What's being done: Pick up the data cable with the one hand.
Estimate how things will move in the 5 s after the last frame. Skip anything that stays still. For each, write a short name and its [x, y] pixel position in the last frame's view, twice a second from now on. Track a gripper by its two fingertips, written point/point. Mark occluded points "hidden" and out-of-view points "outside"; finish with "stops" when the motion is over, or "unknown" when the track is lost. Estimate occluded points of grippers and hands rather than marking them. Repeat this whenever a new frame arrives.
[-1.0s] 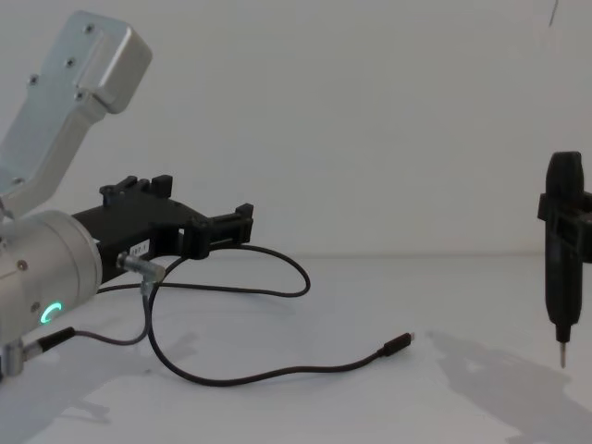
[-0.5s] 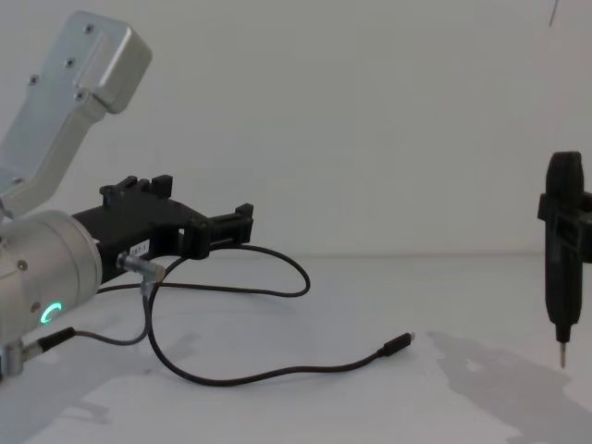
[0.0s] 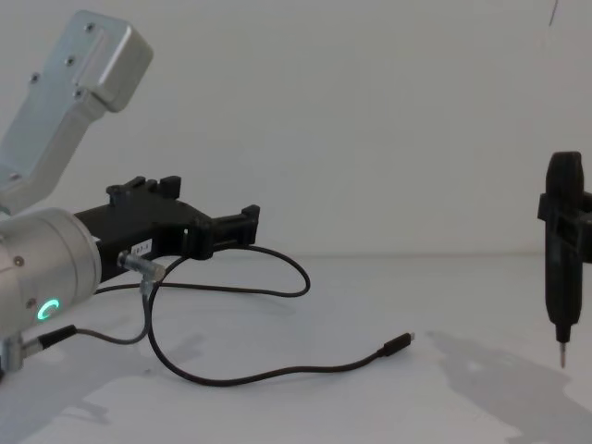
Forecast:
left gripper: [253, 216]/[173, 186] [272, 228]/[199, 196] [271, 254]/[211, 222] [261, 284]/[212, 250] [259, 313]/[217, 278] [272, 338]/[233, 302] [287, 354]/[249, 316] [301, 362]/[264, 323] [309, 364]/[282, 335] [303, 370]/[293, 356] [297, 373]/[294, 365]

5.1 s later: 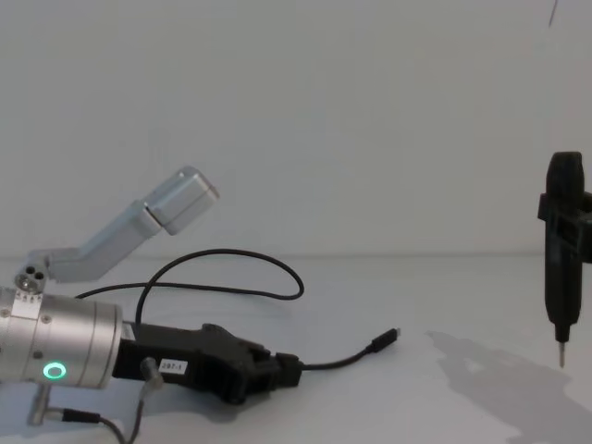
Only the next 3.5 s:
black data cable: [228, 318] [222, 278] [225, 273] [230, 277] stops
black test pen: [563, 250] [563, 250] [563, 250] [563, 250] [526, 201] [495, 171] [468, 153] [440, 136]
left gripper: [296, 373]/[293, 365] [295, 300]/[292, 294] [301, 287]/[297, 281] [309, 288]/[304, 281] stops
right gripper: [544, 207]/[573, 203] [544, 207]/[573, 203] [544, 207]/[573, 203] [544, 207]/[573, 203] [511, 158]/[540, 157] [482, 127]/[511, 129] [455, 109]/[484, 112] [429, 91]/[457, 95]

